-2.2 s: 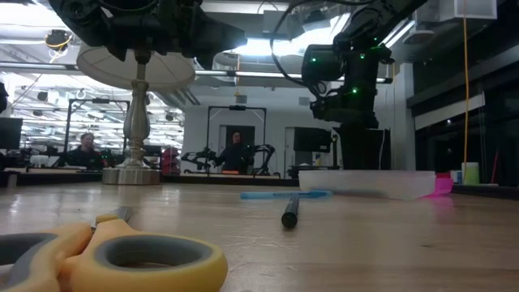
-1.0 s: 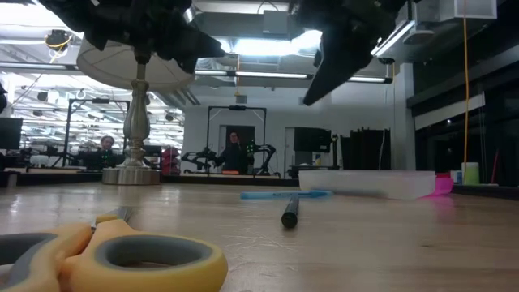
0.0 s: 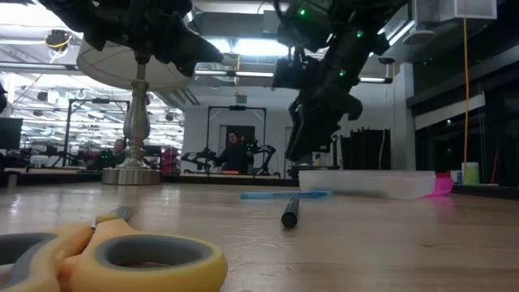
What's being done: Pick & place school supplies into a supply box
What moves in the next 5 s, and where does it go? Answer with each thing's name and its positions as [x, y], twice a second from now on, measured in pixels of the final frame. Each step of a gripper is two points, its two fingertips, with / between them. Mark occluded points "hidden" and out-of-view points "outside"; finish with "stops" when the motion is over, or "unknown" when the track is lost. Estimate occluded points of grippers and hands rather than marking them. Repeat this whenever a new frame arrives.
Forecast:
blue pen: [286, 195] [286, 195] [286, 195] [288, 194] [302, 192] [312, 138] [322, 84] [329, 75] [327, 83] [346, 116] [361, 137]
robot's left gripper: [221, 56]/[218, 51] [212, 76]/[209, 71] [208, 81]/[204, 76] [208, 69]/[203, 63] [207, 69]/[202, 63] [207, 69]/[202, 63] [207, 69]/[202, 63] [211, 62]/[206, 57] stops
robot's right gripper: [291, 160]/[288, 159] [292, 200]/[286, 195] [292, 202]/[288, 201] [297, 205]/[296, 204] [302, 194]/[301, 194] [301, 124]/[300, 124] [320, 85]/[320, 86] [328, 76]/[327, 77] [325, 83]/[325, 84] [339, 119]/[340, 119] [360, 132]/[360, 133]

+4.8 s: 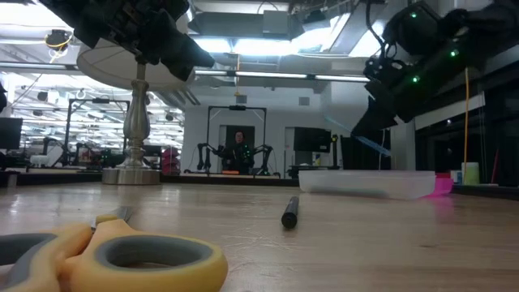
blue pen: [358, 136] [365, 137] [359, 162] hidden hidden hidden hidden hidden hidden hidden hidden
robot's left gripper: [212, 61]/[207, 55] [212, 61]/[207, 55] [212, 61]/[207, 55] [212, 61]/[207, 55] [212, 61]/[207, 55] [209, 82]/[206, 81] [185, 91]/[185, 91] [163, 84]/[163, 84] [164, 87]/[163, 87] [155, 94]/[139, 90] [169, 96]/[150, 92]
robot's right gripper: [351, 135]/[352, 135] [362, 137]/[363, 138] [356, 163]/[357, 163] [357, 174]/[360, 175] [350, 143]/[353, 145] [345, 110]/[346, 110] [346, 99]/[347, 100] [342, 93]/[342, 94] [336, 84]/[337, 85] stops

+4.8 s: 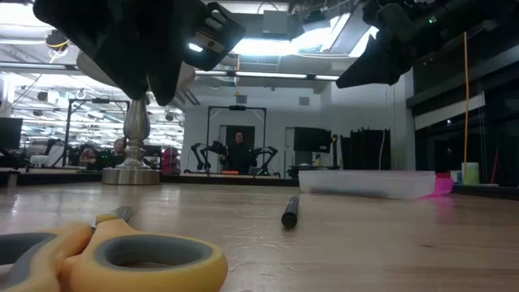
yellow-handled scissors: [105, 255] [105, 255] [105, 255] [105, 255] [105, 255] [106, 258] [121, 259] [134, 259] [132, 257] [126, 255] [121, 253]
robot's left gripper: [164, 94]/[145, 89] [195, 104]/[173, 100] [195, 107]/[152, 96] [167, 92]/[68, 73] [162, 126]/[61, 123] [127, 216]/outside [135, 230]/[5, 265] [160, 211]/[61, 250] [91, 234]/outside [75, 265]/outside [175, 242]/[99, 255]
robot's right gripper: [337, 85]/[337, 86] [337, 86]/[338, 87] [337, 86]/[337, 87] [338, 90]/[339, 92] [327, 92]/[328, 93] [330, 83]/[331, 84] stops

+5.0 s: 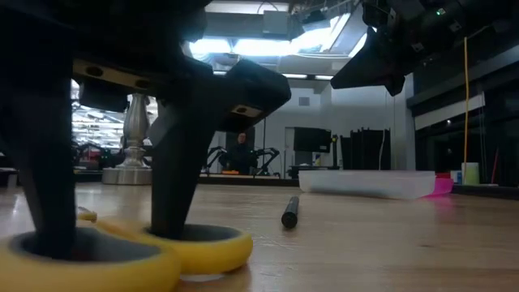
yellow-handled scissors: [121, 253] [130, 253] [133, 252] [172, 102] [176, 23] [183, 22] [208, 40] [233, 58] [241, 53] [246, 52] [248, 56]
robot's left gripper: [175, 242]/[99, 255] [173, 274]/outside [166, 269]/[133, 277] [213, 121]/[188, 119] outside [253, 9]/[237, 1] outside [258, 8]/[249, 2] outside [260, 18]/[253, 14] [261, 21]/[255, 18]
robot's right gripper: [332, 84]/[332, 86] [332, 84]/[332, 86] [334, 83]/[334, 84] [334, 83]/[334, 84] [337, 94]/[337, 95] [363, 71]/[362, 73] [379, 55]/[378, 58] [351, 52]/[350, 53] [316, 19]/[316, 20] [307, 33]/[307, 33] [307, 34]/[307, 34]

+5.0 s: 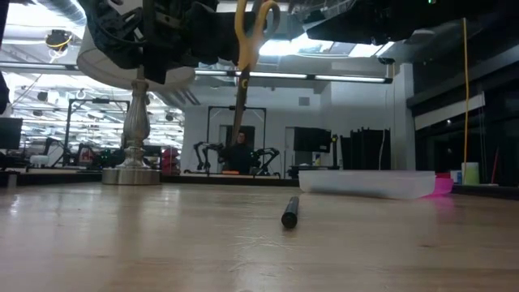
yellow-handled scissors: [248, 56] [249, 56] [243, 48] [243, 48] [244, 49] [251, 50] [250, 53] [260, 49] [270, 45] [301, 52] [326, 74]
robot's left gripper: [261, 21]/[255, 18] [261, 20]/[255, 17] [254, 8]/[246, 6] [253, 8]/[245, 5] [254, 8]/[246, 6] [258, 12]/[251, 11] [266, 17]/[246, 9] [263, 24]/[244, 15] [254, 35]/[236, 27] [265, 43]/[259, 39] [276, 57]/[276, 57]
robot's right gripper: [307, 34]/[307, 34] [308, 27]/[306, 28] outside/[293, 8] [267, 3]/[262, 10] outside/[257, 3] [258, 9]/[258, 10] [258, 12]/[258, 13] [259, 13]/[258, 14] [277, 1]/[276, 2] [305, 7]/[304, 8] [324, 43]/[325, 45]

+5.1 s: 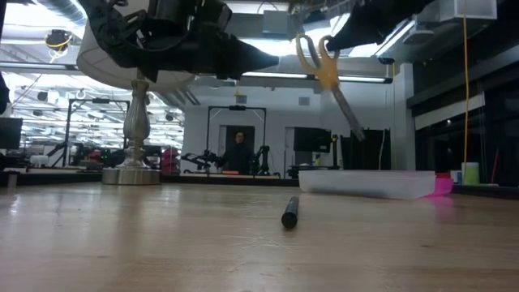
yellow-handled scissors: [330, 79] [346, 100] [353, 122] [354, 143] [354, 150] [354, 154] hidden hidden hidden hidden hidden
robot's left gripper: [276, 58]/[276, 58] [277, 57]/[277, 57] [277, 57]/[277, 57] [277, 57]/[277, 57] [277, 57]/[277, 57] [277, 57]/[277, 57] [277, 57]/[277, 57] [277, 57]/[277, 57] [277, 57]/[277, 57] [277, 65]/[277, 65] [264, 102]/[264, 102]
robot's right gripper: [326, 47]/[327, 49] [337, 70]/[338, 71] [345, 97]/[347, 98] [342, 123]/[344, 123] [341, 133]/[342, 133] [340, 133]/[342, 133] [343, 134]/[344, 134] [344, 134]/[345, 134] [334, 118]/[335, 118] [320, 103]/[320, 103] [313, 99]/[313, 99]

